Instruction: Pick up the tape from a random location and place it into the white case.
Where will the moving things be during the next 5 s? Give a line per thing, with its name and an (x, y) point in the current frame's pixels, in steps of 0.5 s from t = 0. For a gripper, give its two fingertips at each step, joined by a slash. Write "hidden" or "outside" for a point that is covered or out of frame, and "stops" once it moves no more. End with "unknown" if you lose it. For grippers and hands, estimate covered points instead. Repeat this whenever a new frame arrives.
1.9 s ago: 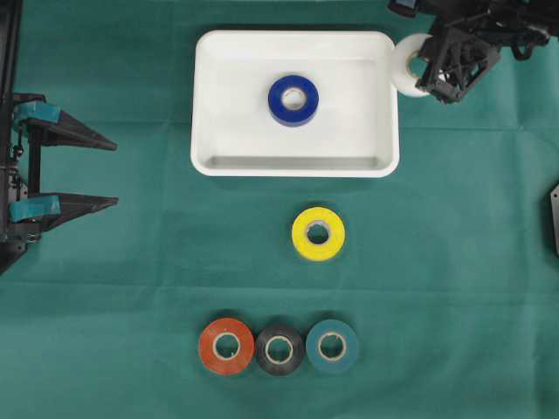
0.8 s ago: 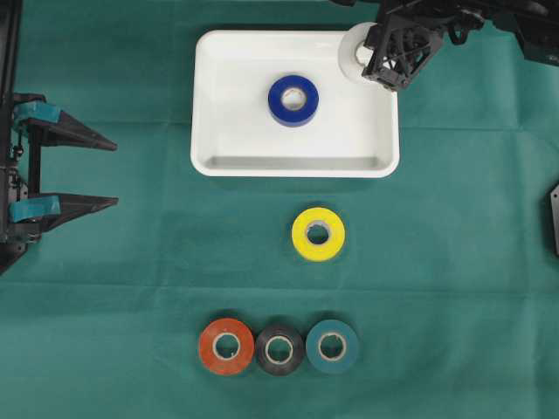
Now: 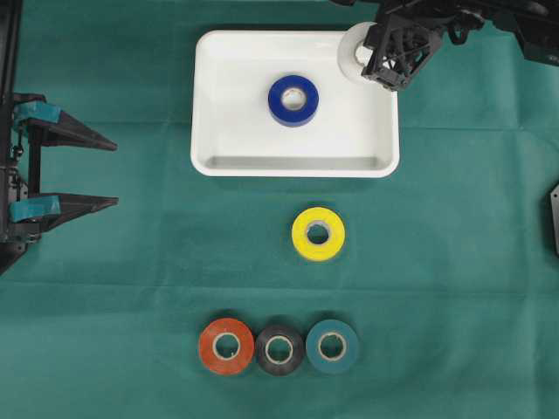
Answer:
white tape roll: (365, 54) (365, 54) (356, 70) (349, 83) (346, 89) stops
robot's right gripper: (363, 42)/(375, 21) (363, 42)/(374, 21) (354, 50)/(365, 30) (342, 79)/(352, 60) (338, 82)/(348, 64) (332, 95)/(356, 49) (339, 89)/(363, 43) (349, 62)/(376, 12) (332, 91)/(355, 39) (309, 177)/(319, 119) (339, 178)/(347, 116)

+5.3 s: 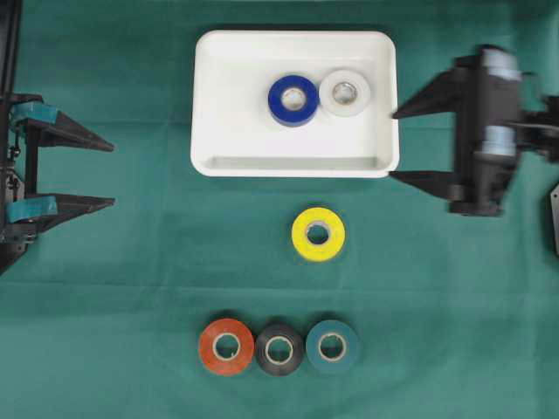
robot's left gripper: (113, 145)/(113, 206) (110, 143)/(109, 205) (110, 143)/(110, 205) (112, 161)/(106, 223) (114, 195)/(99, 258) (156, 201)/(143, 264) (244, 206)/(236, 270) (332, 187)/(330, 252) (349, 190)/(348, 255) (334, 198)/(336, 260) (337, 196)/(338, 261)
robot's right gripper: (385, 178)/(392, 112) (447, 197)/(449, 133) (453, 213)/(452, 153) (453, 213)/(453, 153) (453, 212)/(453, 152) (453, 211)/(452, 151) stops

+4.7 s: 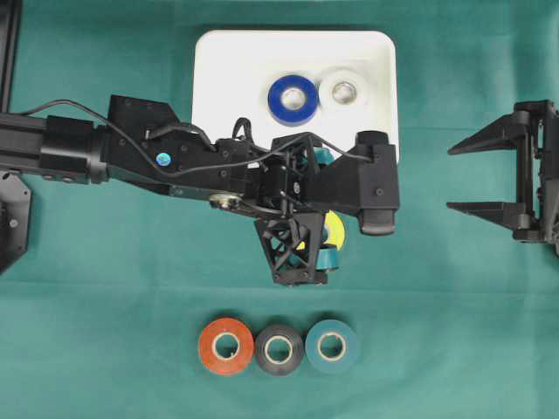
robot's left gripper: (336, 196)/(337, 261) (336, 197)/(338, 262) (336, 198)/(338, 262) (337, 198)/(338, 262) (334, 201)/(337, 264) (331, 210)/(333, 269) (321, 221)/(323, 276) (318, 224)/(319, 278) (317, 226)/(319, 279) (316, 228)/(318, 281) (315, 247)/(316, 259)

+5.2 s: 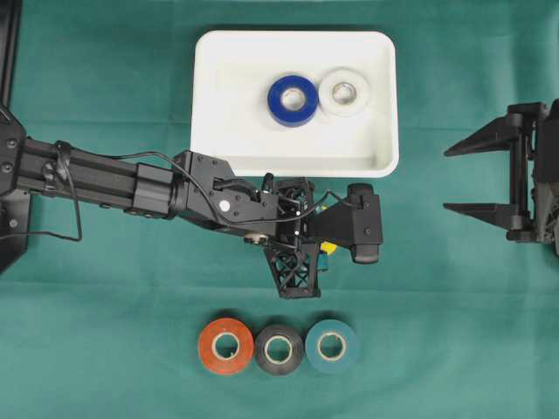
yellow tape roll: (316, 230) (316, 230) (317, 229) (318, 223) (320, 216) (320, 216) (320, 216) (315, 216) (278, 214) (215, 197) (215, 142)
robot's left gripper: (314, 247)/(314, 259) (314, 247)/(315, 260) (316, 246)/(317, 260) (318, 236)/(319, 251) (322, 227)/(322, 243) (322, 226)/(322, 243) (322, 226)/(322, 243) (322, 227)/(322, 243) (284, 225)/(284, 241) (213, 218)/(213, 234) (221, 157)/(223, 172)

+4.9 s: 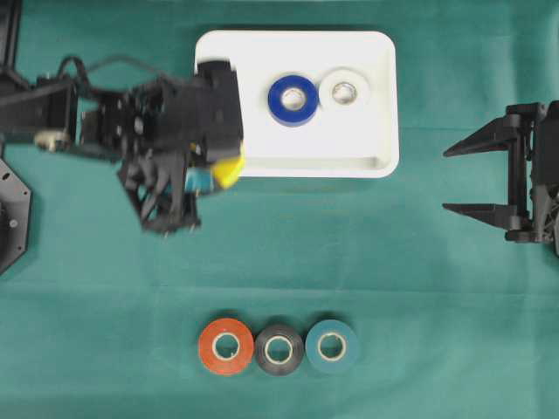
yellow tape roll: (216, 160) (211, 78) (204, 33) (204, 33) (204, 33) (204, 33) (213, 49) (225, 69) (236, 85) (238, 88) (239, 91)
robot's left gripper: (219, 175)/(221, 190) (219, 79)/(224, 92) (212, 45)/(219, 57) (213, 45)/(219, 58) (213, 45)/(219, 57) (213, 45)/(219, 57) (222, 49)/(228, 61) (242, 76)/(248, 87) (246, 92)/(251, 102) (244, 87)/(257, 111) (236, 79)/(258, 122)

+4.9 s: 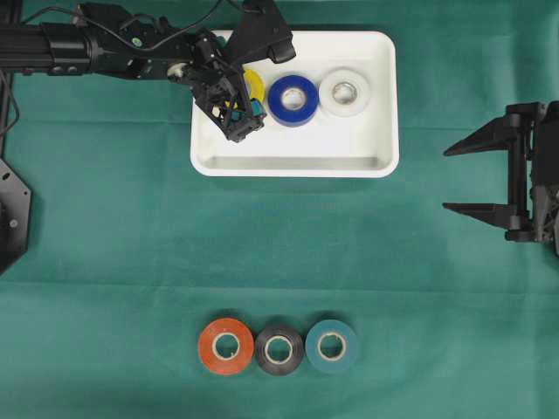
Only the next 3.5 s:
robot's left gripper: (238, 78)/(261, 121) (229, 58)/(253, 105) (213, 28)/(239, 81) (230, 80)/(248, 138) (238, 130)/(246, 193) (212, 127)/(219, 191) (170, 121)/(175, 188) (140, 129)/(143, 196)
robot's right gripper: (445, 209)/(447, 151) (445, 209)/(447, 151) (445, 209)/(447, 151) (445, 209)/(447, 150) (445, 209)/(447, 150) (443, 206)/(446, 146) (440, 203)/(443, 143) (437, 200)/(441, 139)

